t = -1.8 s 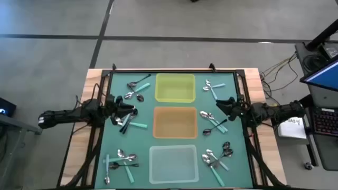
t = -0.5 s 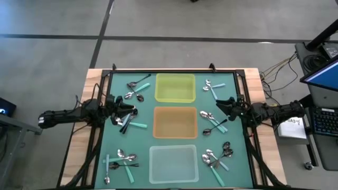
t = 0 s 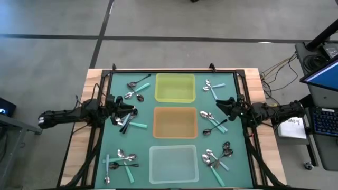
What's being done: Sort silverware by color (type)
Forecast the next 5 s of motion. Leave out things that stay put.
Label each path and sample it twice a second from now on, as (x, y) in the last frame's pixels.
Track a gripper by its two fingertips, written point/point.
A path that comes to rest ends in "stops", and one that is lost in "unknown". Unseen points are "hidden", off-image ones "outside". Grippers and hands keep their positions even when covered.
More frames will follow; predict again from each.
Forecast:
small blue-handled spoon: (212, 90) (212, 90) (212, 90) (212, 90) (212, 90) (212, 90) (212, 90) (212, 90) (211, 90) hidden (188, 73)
robot's right gripper: (216, 104)/(216, 101) (216, 104)/(216, 101) (216, 103)/(217, 101) (216, 105)/(216, 102) (216, 99)/(219, 96) (218, 95)/(224, 94) (213, 93)/(219, 92) (209, 91)/(214, 89) (210, 91)/(211, 91) (204, 76)/(204, 75) (186, 71)/(186, 71)

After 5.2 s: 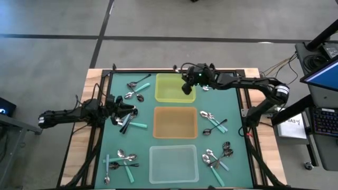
small blue-handled spoon: (182, 74) (185, 86) (184, 88) (183, 89) stops
small blue-handled spoon: (214, 87) (214, 87) (214, 87) (214, 87) (214, 88) (213, 85) (202, 73) (179, 85) (170, 96) stops
robot's right gripper: (182, 76)/(182, 75) (180, 82)/(182, 79) (209, 81)/(212, 78) (213, 85)/(215, 81) (213, 89)/(213, 86) (213, 86)/(213, 86) (194, 73)/(194, 73) (177, 75)/(179, 73) (198, 98)/(201, 94) (214, 124)/(214, 120) (213, 131)/(212, 127)

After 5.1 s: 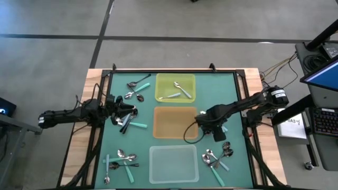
black spoon: (214, 128) (214, 128) (202, 119) (182, 116) (174, 120) (175, 123) stops
green-handled spoon: (212, 122) (212, 122) (212, 122) (212, 122) (212, 122) (212, 122) (212, 122) (212, 122) (212, 122) (206, 117) (200, 113)
robot's right gripper: (212, 131)/(211, 128) (210, 128)/(209, 127) (202, 121)/(202, 120) (170, 115)/(170, 115) (179, 116)/(180, 113) (204, 120)/(207, 117) (211, 123)/(214, 120) (211, 122)/(213, 120) (209, 121)/(211, 119) (211, 123)/(212, 122) (203, 116)/(204, 116)

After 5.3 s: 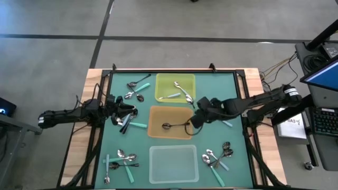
green-handled spoon: (196, 110) (185, 136) (173, 161) (170, 157) stops
small blue-handled spoon: (221, 119) (221, 119) (221, 119) (221, 119) (221, 119) (221, 119) (221, 120) (207, 108) (189, 88) (181, 82) (181, 83)
robot's right gripper: (195, 111)/(196, 111) (177, 143)/(177, 142) (176, 165)/(175, 161) (187, 146)/(188, 140) (202, 118)/(205, 114) (215, 118)/(219, 115) (216, 118)/(216, 117) (199, 98)/(199, 98) (180, 76)/(180, 76) (187, 79)/(189, 76) (197, 114)/(199, 111)

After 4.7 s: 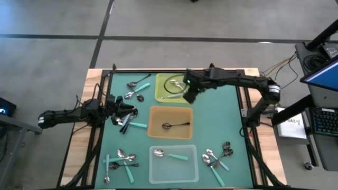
black spoon: (222, 155) (222, 155) hidden hidden hidden hidden hidden hidden (191, 122) (181, 117) (174, 123)
robot's right gripper: (192, 91)/(194, 88) (202, 129)/(204, 127) (217, 153)/(219, 151) (227, 160)/(230, 160) (220, 155)/(224, 155) (220, 153)/(222, 154) (220, 153)/(220, 153) (205, 144)/(206, 144) (189, 118)/(189, 118) (180, 111)/(182, 110) (192, 134)/(195, 132)

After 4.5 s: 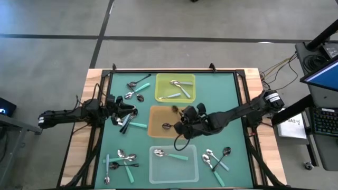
black spoon: (181, 117) (174, 123) (168, 128) stops
robot's right gripper: (180, 111)/(182, 110) (192, 134)/(195, 132) (213, 158)/(216, 158) (215, 165)/(218, 165) (215, 166)/(218, 166) (214, 171)/(218, 170) (215, 173)/(218, 173) (219, 173)/(222, 173) (218, 172)/(221, 171) (216, 170)/(220, 170) (215, 165)/(218, 165)

